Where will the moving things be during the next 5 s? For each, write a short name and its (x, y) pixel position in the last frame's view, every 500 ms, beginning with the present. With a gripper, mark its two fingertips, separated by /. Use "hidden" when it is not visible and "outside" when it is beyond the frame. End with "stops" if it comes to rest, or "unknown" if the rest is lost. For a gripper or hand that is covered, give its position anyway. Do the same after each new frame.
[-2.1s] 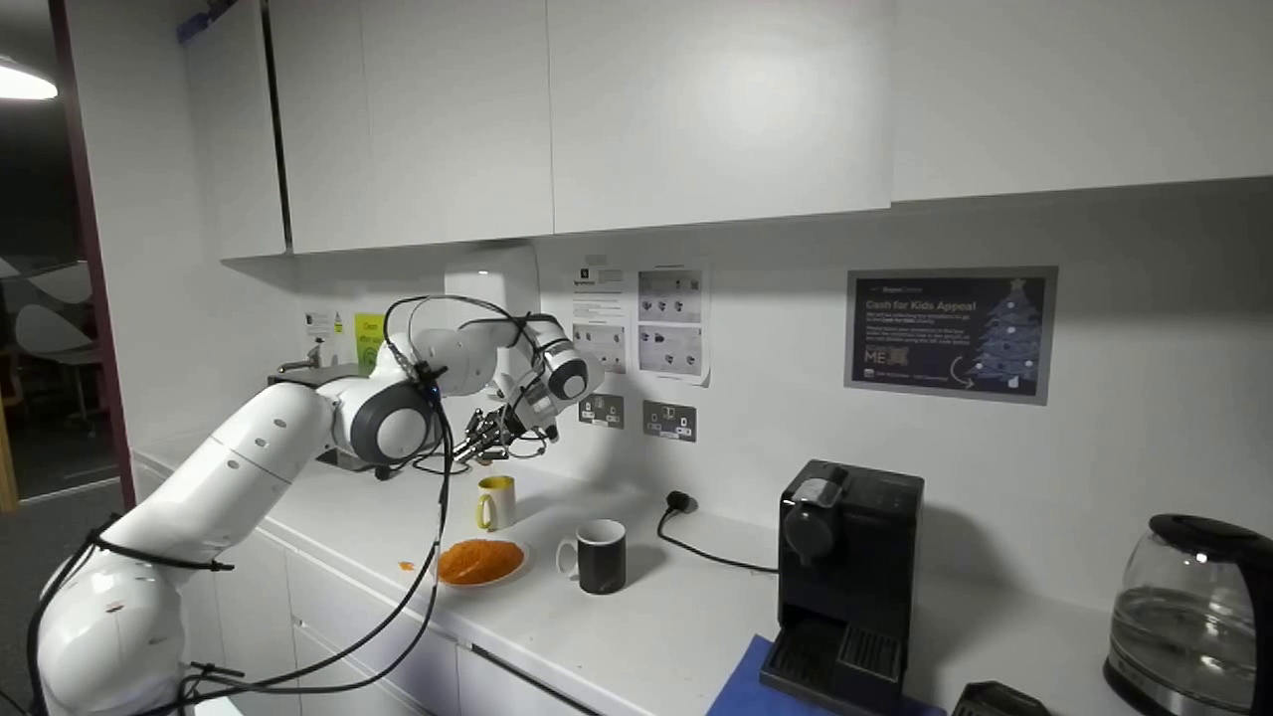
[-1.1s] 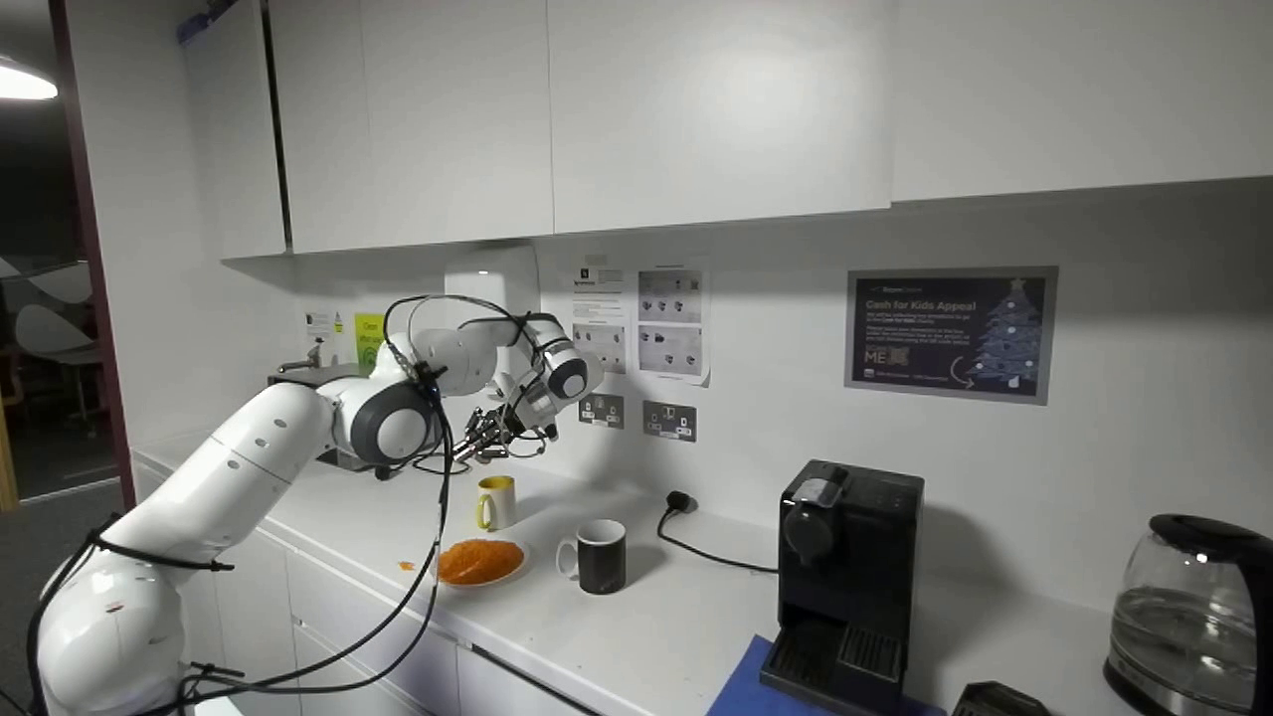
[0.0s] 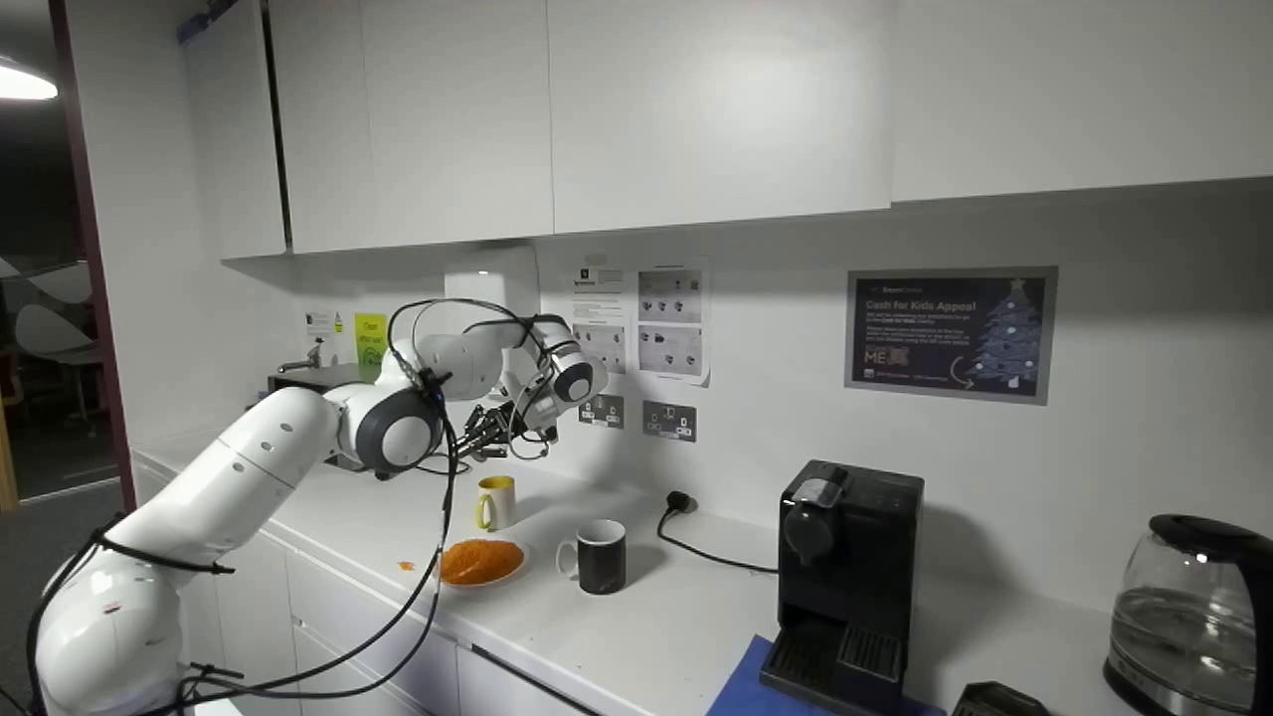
metal spoon: (469, 455) (474, 455) (478, 455) (482, 455) (497, 451) (505, 450) (495, 462) (477, 481) (459, 499) (461, 511) (460, 518)
gripper: (452, 459)/(450, 454) (453, 461)/(450, 456) (455, 457)/(453, 452) (467, 460)/(463, 456) (484, 458)/(480, 455) (492, 458)/(487, 456) (487, 464)/(481, 462) (471, 478)/(465, 477) (453, 506)/(446, 505) (456, 522)/(448, 522) (458, 526)/(451, 526)

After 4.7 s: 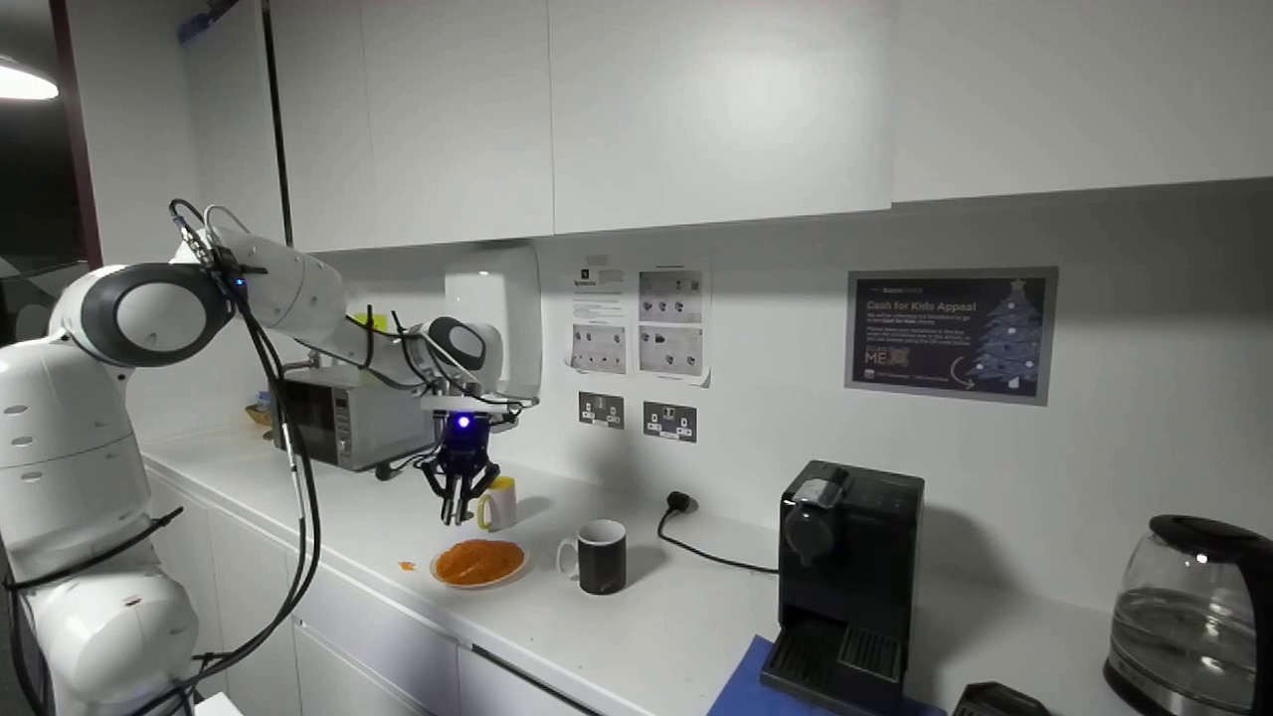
metal spoon: (461, 517) (459, 519) (459, 521) (476, 529) (492, 541) (500, 555) (500, 560) stops
gripper: (458, 525)/(451, 525) (458, 526)/(451, 526) (458, 529)/(450, 529) (474, 535)/(466, 535) (504, 549)/(496, 549) (513, 562)/(506, 563) stops

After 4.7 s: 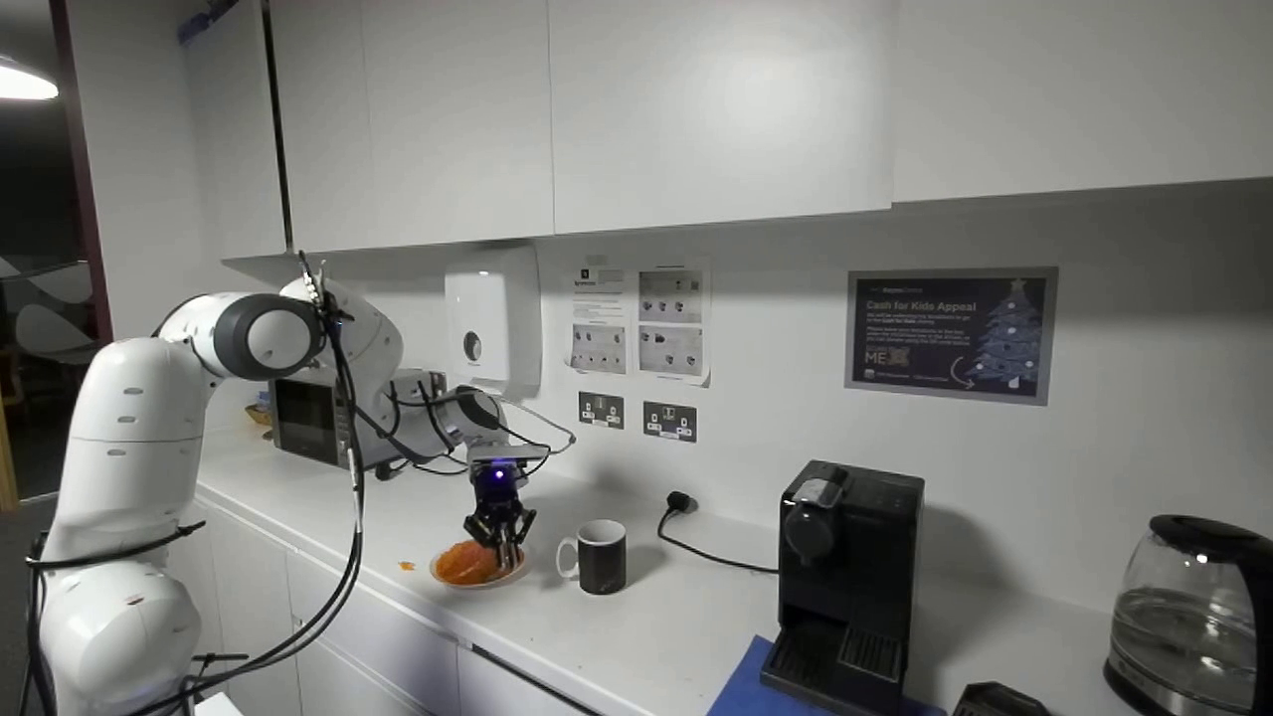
gripper: (514, 567)/(507, 568) (517, 562)/(510, 563) (514, 559)/(508, 560) (513, 558)/(506, 559) (518, 556)/(509, 558) (532, 549)/(498, 558) (544, 532)/(500, 545) (542, 523)/(496, 534) (543, 519)/(498, 529) (546, 520)/(505, 535) (545, 524)/(503, 538)

